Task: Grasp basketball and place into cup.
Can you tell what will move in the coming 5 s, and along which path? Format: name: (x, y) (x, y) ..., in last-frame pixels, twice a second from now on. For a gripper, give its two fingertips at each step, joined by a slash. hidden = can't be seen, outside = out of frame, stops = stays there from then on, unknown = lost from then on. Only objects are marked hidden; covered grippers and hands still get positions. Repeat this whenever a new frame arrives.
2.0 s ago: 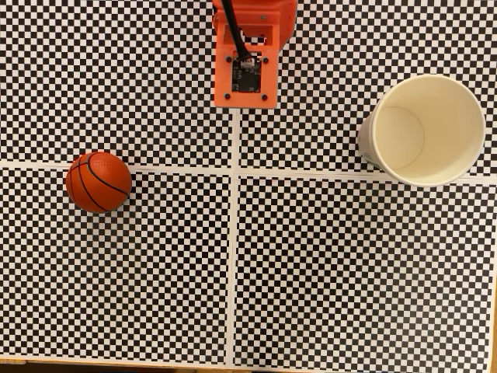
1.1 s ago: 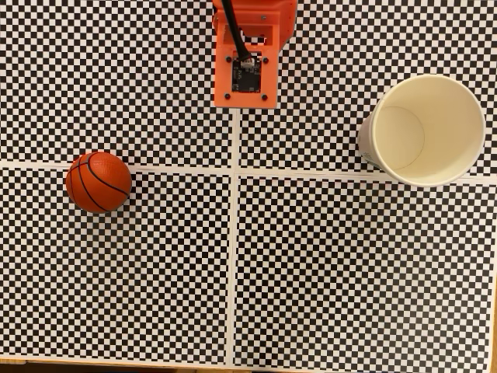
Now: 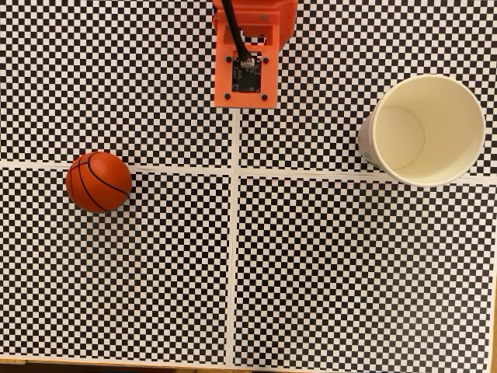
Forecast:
orange robot gripper: (240, 90)/(257, 91) (240, 91)/(257, 91) (241, 92)/(258, 93) (238, 99)/(256, 100) (220, 118)/(239, 120) (193, 113)/(214, 118) (172, 149)/(194, 155) (115, 173)/(139, 183) (90, 171)/(121, 188) (84, 164)/(134, 190) (78, 162)/(145, 194)

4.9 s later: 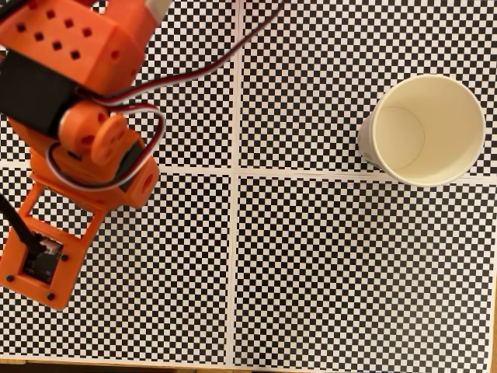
small orange basketball: (99, 182) (99, 182) (99, 182) (99, 182) (99, 182) (99, 182) (99, 182) (101, 184) (110, 194) (121, 207) (141, 215)
orange robot gripper: (79, 162)/(144, 194) (74, 160)/(145, 195) (70, 159)/(140, 196) (65, 158)/(131, 198) (68, 159)/(133, 199) (71, 160)/(137, 201) (73, 164)/(140, 203) (76, 170)/(142, 206) (85, 179)/(140, 210) (93, 192)/(146, 219) (120, 206)/(182, 224)

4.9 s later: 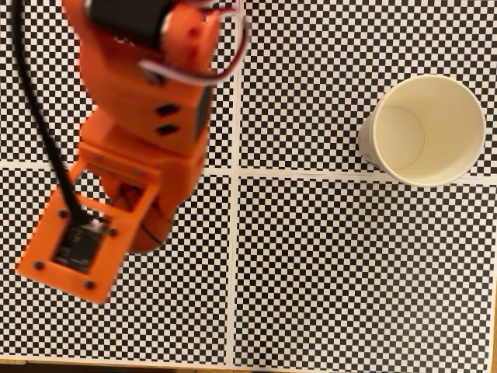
small orange basketball: (141, 215) hidden (283, 176) (370, 140) (400, 136) (431, 133) (455, 129) (458, 127) (444, 128) (416, 133) (405, 136)
orange robot gripper: (109, 205)/(170, 226) (164, 207)/(231, 216) (245, 180)/(322, 169) (331, 156)/(405, 125) (362, 155)/(434, 120) (392, 154)/(463, 115) (417, 153)/(486, 110) (418, 150)/(488, 107) (398, 153)/(491, 107) (382, 156)/(490, 109) (395, 157)/(460, 126)

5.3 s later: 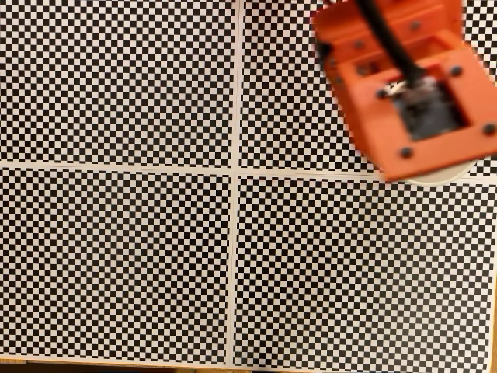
orange robot gripper: (383, 164)/(419, 151) (269, 169)/(297, 168) (236, 140)/(260, 140) (233, 134)/(254, 135) (236, 117)/(255, 118) (250, 96)/(268, 95) (250, 91)/(267, 91) stops

